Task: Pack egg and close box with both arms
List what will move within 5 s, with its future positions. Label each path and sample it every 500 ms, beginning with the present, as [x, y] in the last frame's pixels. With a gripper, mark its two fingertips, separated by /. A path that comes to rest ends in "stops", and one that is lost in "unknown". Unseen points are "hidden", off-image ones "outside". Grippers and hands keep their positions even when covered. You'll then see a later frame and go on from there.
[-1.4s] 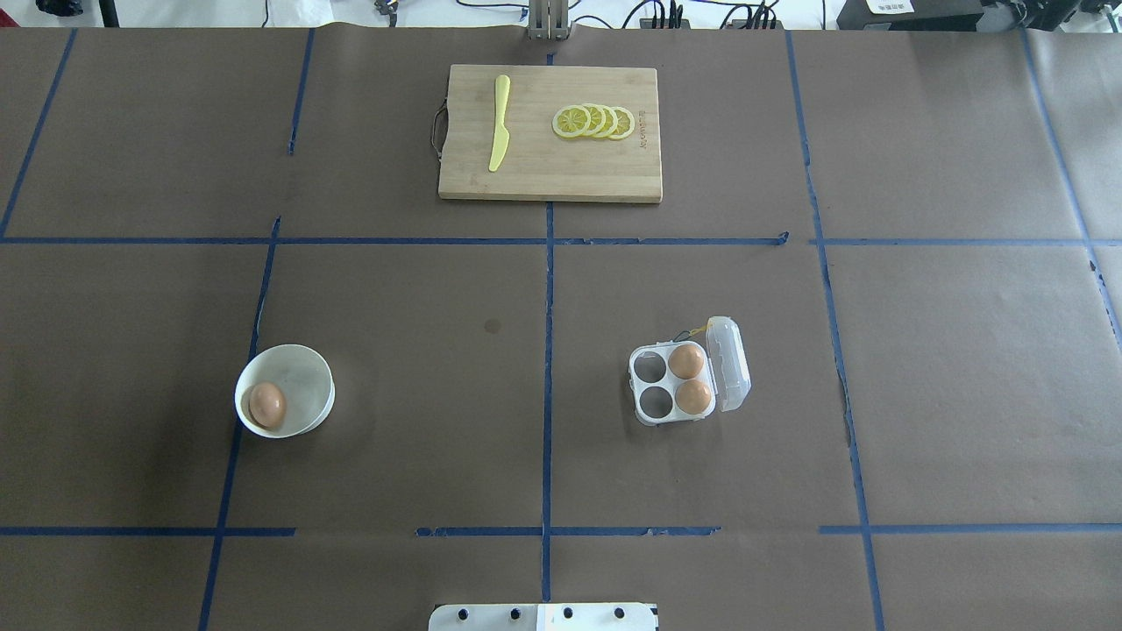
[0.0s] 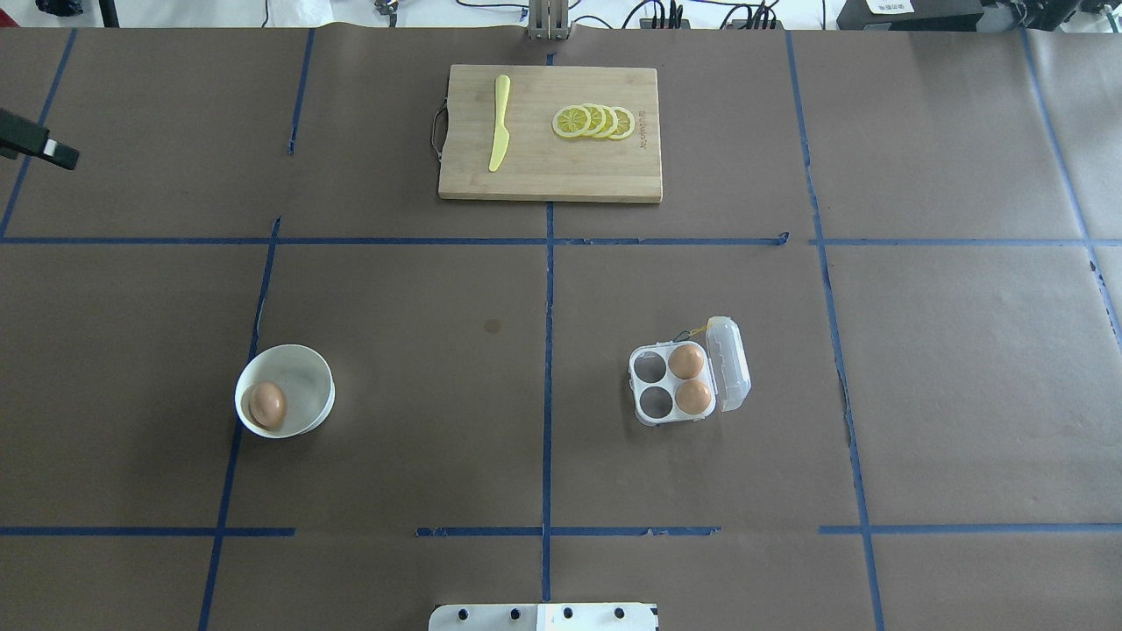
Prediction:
robot's left gripper: [21, 151]/[75, 162] [147, 239]/[213, 233] [220, 329]/[285, 307] [242, 374]/[298, 355] [248, 395]/[300, 380] [250, 396]/[301, 382] [258, 394]/[308, 380] [258, 398]/[308, 385] [259, 402]/[308, 389] [261, 404]/[308, 392] [269, 407]/[307, 397]

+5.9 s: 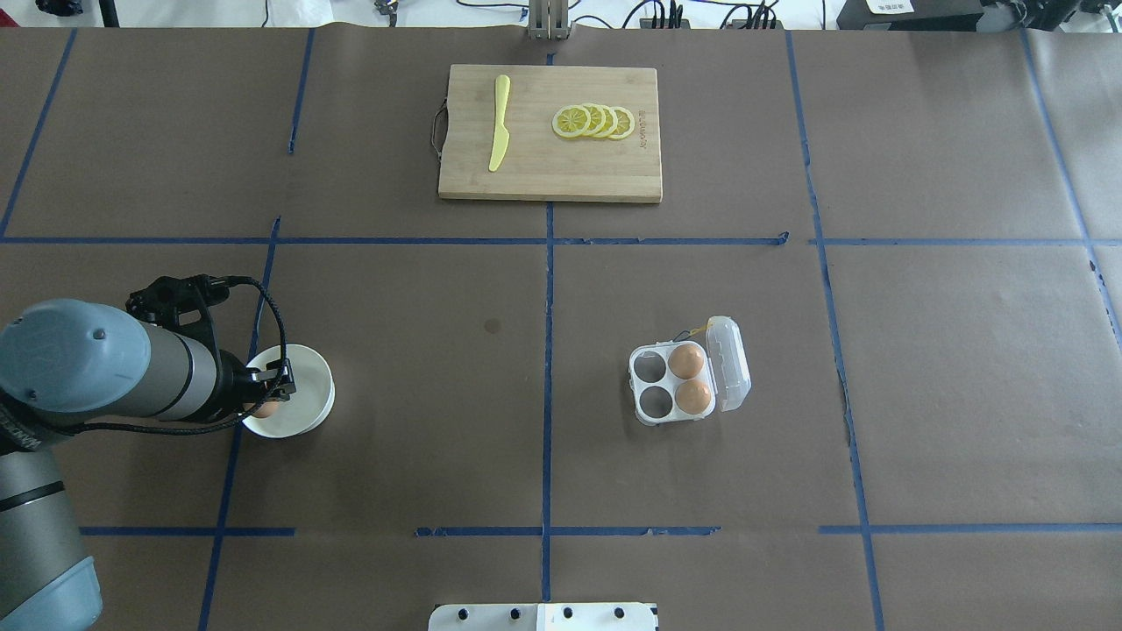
brown egg: [265, 398] [387, 374] [509, 351] [583, 346] [614, 356] [646, 367] [663, 374] [660, 397] stops
robot's left gripper: [248, 402]/[285, 392] [356, 357]/[391, 347] [507, 328]/[540, 321] [590, 362]/[622, 363] [640, 362]/[672, 367] [644, 373]/[677, 379] [652, 375]/[685, 380] [635, 369]/[699, 379] [606, 331]/[673, 339] [514, 287]/[586, 298] [375, 219]/[450, 230]
robot's right gripper: outside outside outside outside outside outside outside outside outside outside [1029, 252]/[1076, 261]

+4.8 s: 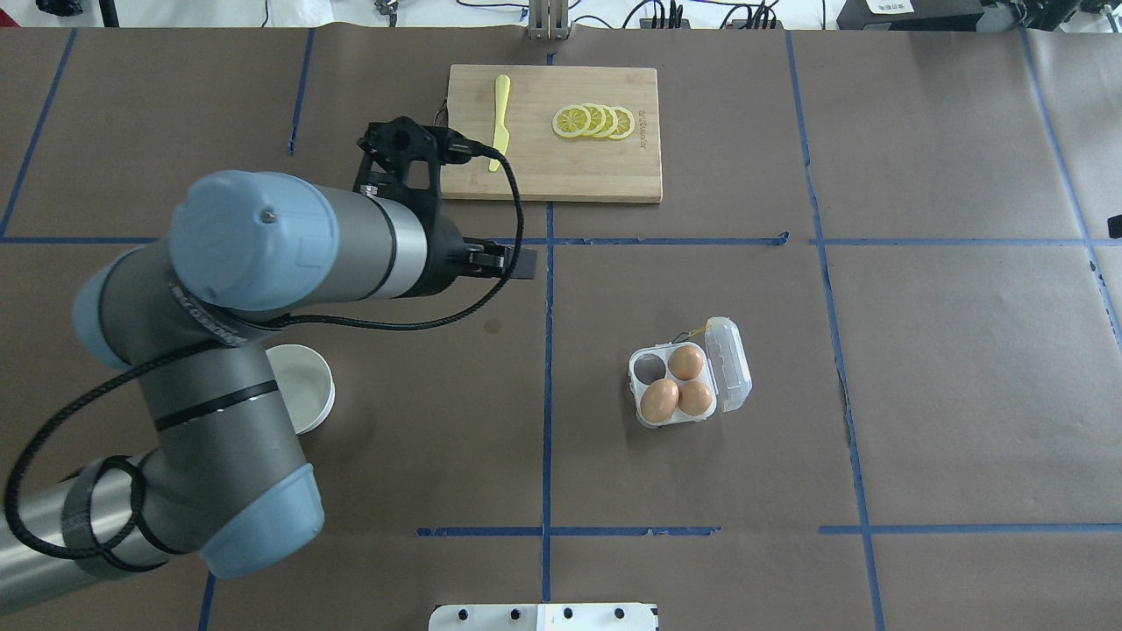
robot's left gripper: [444, 248]/[518, 259] [267, 200]/[342, 217] [18, 123]/[99, 166] outside outside outside outside outside outside outside outside
robot's right gripper: [1105, 231]/outside [949, 294]/[971, 298] [854, 348]/[854, 348] [737, 372]/[737, 372] [633, 357]/[633, 357] [580, 323]/[608, 327] [651, 230]/[719, 247] [841, 194]/[912, 182] [1094, 227]/outside outside outside

